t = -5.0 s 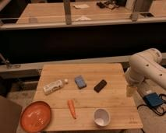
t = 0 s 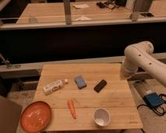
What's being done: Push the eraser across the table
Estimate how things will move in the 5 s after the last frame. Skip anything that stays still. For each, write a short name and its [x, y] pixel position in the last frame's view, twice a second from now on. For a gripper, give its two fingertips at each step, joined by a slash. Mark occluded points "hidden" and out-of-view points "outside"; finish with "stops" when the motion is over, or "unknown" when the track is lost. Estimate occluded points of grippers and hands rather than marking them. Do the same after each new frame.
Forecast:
robot's right gripper: [122, 80]/[121, 79] [123, 81]/[122, 79] [124, 81]/[124, 80] [124, 81]/[124, 80] [124, 82]/[123, 81] [123, 83]/[122, 82] [122, 84]/[121, 83] [120, 85]/[119, 84] [117, 86]/[117, 85] [114, 86]/[113, 85] [110, 87]/[109, 86]

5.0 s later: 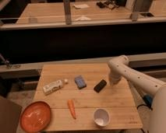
black eraser: [100, 86] [99, 86] [98, 86] [97, 86] [96, 86] [95, 86] [94, 86] [93, 86] [92, 85] [91, 85] [89, 85]
robot's right gripper: [110, 87]/[109, 86] [105, 87]/[104, 86] [101, 88]/[100, 87] [96, 90]/[95, 89] [94, 90]/[93, 89] [93, 90]/[92, 90] [92, 90]/[91, 90] [92, 90]/[90, 89] stops

